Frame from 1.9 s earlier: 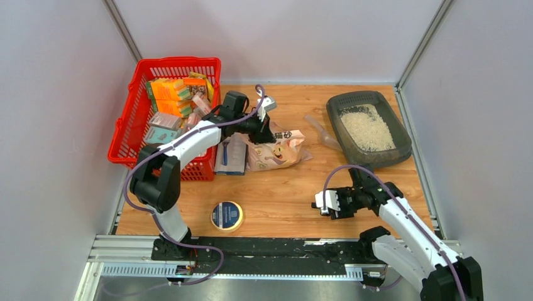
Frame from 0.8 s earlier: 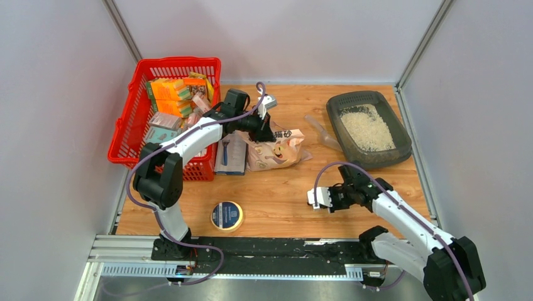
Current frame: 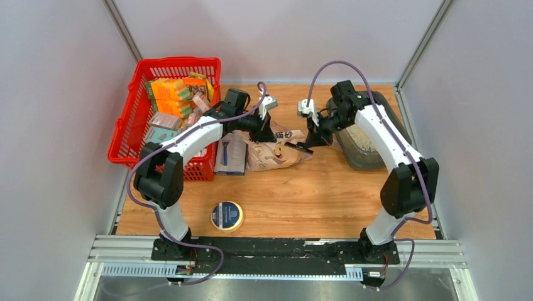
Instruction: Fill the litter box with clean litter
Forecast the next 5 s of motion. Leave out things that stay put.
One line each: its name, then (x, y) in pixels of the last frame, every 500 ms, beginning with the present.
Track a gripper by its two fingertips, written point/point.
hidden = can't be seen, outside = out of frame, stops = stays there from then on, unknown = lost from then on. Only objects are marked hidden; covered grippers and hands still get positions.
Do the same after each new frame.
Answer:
pink cat litter bag: (276, 149) (276, 149) (276, 149) (276, 149) (276, 149) (276, 149) (277, 148) (287, 145) stops
black bag clip: (299, 148) (297, 145) (295, 142) (294, 142) (294, 143) (294, 143) (295, 142) (304, 136) (308, 137) stops
robot's left gripper: (276, 140)/(276, 140) (278, 138)/(279, 141) (282, 139)/(283, 139) (284, 141)/(284, 141) (284, 142)/(284, 142) (284, 141)/(284, 141) (284, 140)/(284, 141) (286, 133)/(287, 137) (296, 131)/(297, 136) (300, 136)/(300, 136) (300, 138)/(300, 138)
robot's right gripper: (305, 147)/(305, 147) (301, 140)/(301, 140) (299, 137)/(299, 137) (304, 138)/(305, 129) (302, 146)/(302, 136) (300, 147)/(299, 139) (299, 141)/(299, 140) (311, 132)/(311, 132) (313, 132)/(313, 131) (313, 135)/(314, 128) (317, 145)/(317, 137)

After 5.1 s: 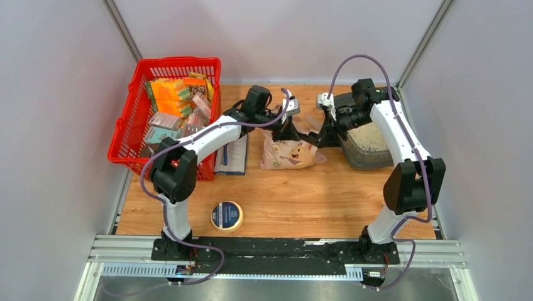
black bag clip: (310, 140) (310, 140) (309, 140) (310, 138) (319, 123) (325, 124) (329, 130) (337, 129) (338, 131) (336, 135) (330, 143)
robot's left gripper: (300, 138)/(300, 138) (300, 138)/(300, 138) (300, 139)/(300, 139) (299, 138)/(299, 141) (301, 134)/(301, 139) (308, 135)/(309, 138) (305, 136)/(306, 150) (311, 119)/(313, 133) (314, 136)/(314, 148) (314, 141)/(314, 141) (306, 145)/(306, 145)
robot's right gripper: (318, 146)/(318, 138) (319, 147)/(320, 139) (314, 145)/(315, 137) (311, 142)/(311, 141) (324, 121)/(324, 120) (328, 123)/(328, 122) (333, 131)/(333, 130) (341, 129)/(341, 128) (342, 132)/(342, 131) (340, 136)/(340, 135) (332, 144)/(332, 142)

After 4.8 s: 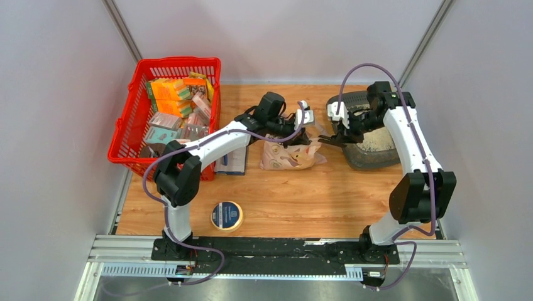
black bag clip: (332, 141) (326, 146) (323, 148) (320, 151) (316, 154) (314, 154) (315, 156) (310, 156) (301, 159) (300, 159) (301, 153)
robot's left gripper: (309, 143)/(309, 143) (306, 144)/(306, 146) (292, 143)/(292, 149) (289, 148)/(289, 148) (288, 149)/(288, 152) (273, 141)/(275, 148) (270, 145)/(272, 152) (265, 142)/(267, 149) (263, 141)/(265, 148) (262, 141)/(264, 148) (258, 139)/(262, 148)
robot's right gripper: (335, 142)/(335, 140) (329, 146)/(329, 145) (324, 151)/(324, 150) (322, 151)/(322, 149) (317, 154)/(317, 153) (316, 154)/(316, 153) (315, 159)/(315, 158) (311, 155)/(311, 154) (302, 158)/(302, 157) (300, 159)/(300, 157) (300, 149)/(308, 128)

